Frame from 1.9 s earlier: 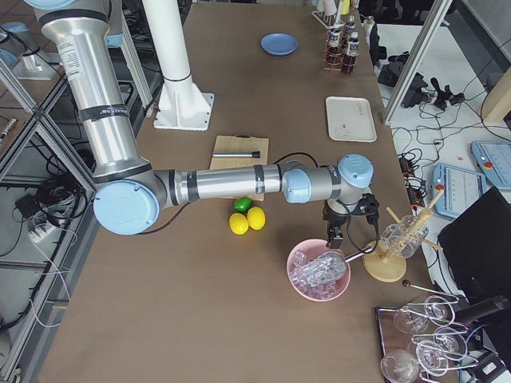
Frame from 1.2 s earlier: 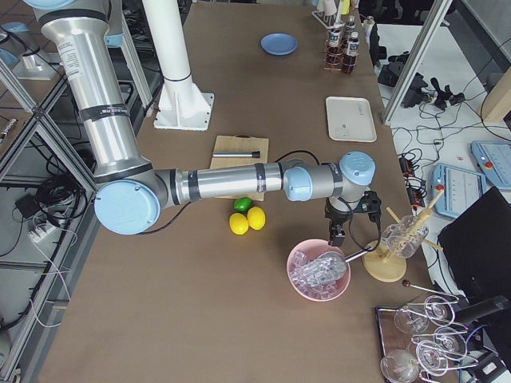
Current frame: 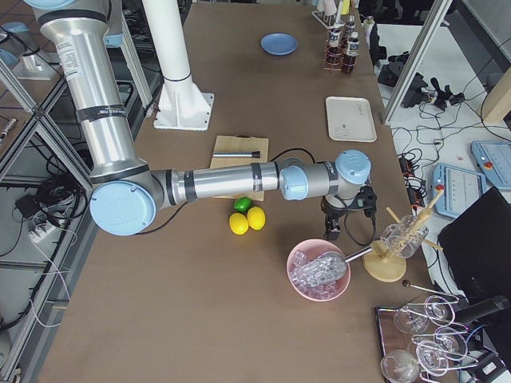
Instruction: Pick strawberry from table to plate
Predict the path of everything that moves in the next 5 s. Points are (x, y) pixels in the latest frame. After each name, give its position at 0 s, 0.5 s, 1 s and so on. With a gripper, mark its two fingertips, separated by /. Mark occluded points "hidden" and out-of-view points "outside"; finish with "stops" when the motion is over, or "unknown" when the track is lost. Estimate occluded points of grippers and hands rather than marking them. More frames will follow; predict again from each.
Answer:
blue plate: (279, 44) (279, 44) (279, 44) (279, 44) (281, 45) (283, 45) (288, 50) (288, 69) (286, 93) (285, 105) (285, 109)
robot's left gripper: outside/(297, 2) (295, 2)/(294, 8) (290, 13)/(289, 19) (286, 27)/(285, 33) (284, 33)/(283, 38) (283, 37)/(283, 37) (289, 40)/(289, 41) (293, 52)/(293, 52) (284, 82)/(284, 82) (281, 94)/(281, 94) (282, 91)/(283, 95)
robot's right gripper: (324, 211)/(327, 236) (321, 204)/(325, 229) (313, 194)/(319, 218) (310, 193)/(314, 216) (309, 192)/(313, 215) (309, 192)/(313, 215) (309, 191)/(313, 213) (307, 189)/(312, 211) (305, 188)/(310, 210) (306, 181)/(312, 203) (309, 167)/(314, 188)

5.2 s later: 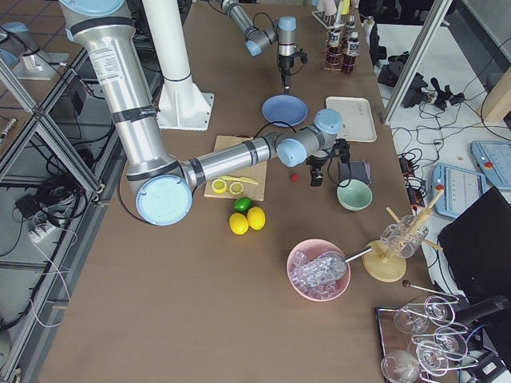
red strawberry: (294, 177) (294, 177) (294, 177) (294, 177) (294, 177) (293, 159) (292, 132) (289, 122) (284, 116) (280, 110) (280, 110)
robot's left gripper: (283, 90)/(285, 94) (284, 86)/(287, 92) (285, 86)/(287, 91) (285, 85)/(288, 91) (285, 85)/(287, 91) (284, 85)/(287, 90) (288, 76)/(290, 81) (295, 58)/(296, 62) (295, 53)/(295, 57) stops
robot's right gripper: (308, 164)/(312, 183) (301, 166)/(306, 183) (297, 169)/(302, 186) (293, 169)/(298, 184) (293, 171)/(296, 181) (295, 167)/(297, 172) (295, 132)/(296, 138) (283, 107)/(283, 112) (278, 106)/(278, 110) (281, 109)/(281, 113) (282, 104)/(282, 115)

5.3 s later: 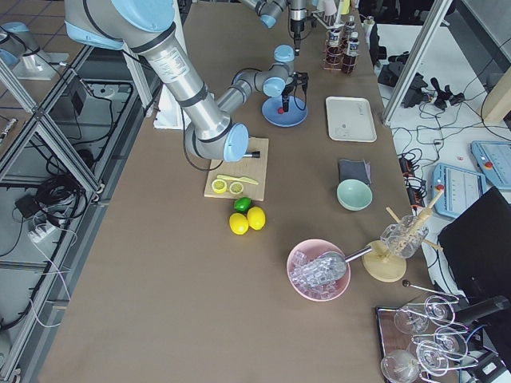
robot's left gripper: (295, 52)/(295, 56) (297, 36)/(297, 41) (297, 13)/(295, 20) (294, 5)/(292, 11) (294, 5)/(292, 11) (293, 4)/(292, 10) outside/(291, 5) outside/(287, 4) stops
robot's right gripper: (285, 97)/(285, 111) (303, 107)/(305, 123) (318, 146)/(323, 164) (311, 199)/(320, 222) (303, 225)/(313, 251) (301, 229)/(309, 255) (303, 226)/(311, 253) stops

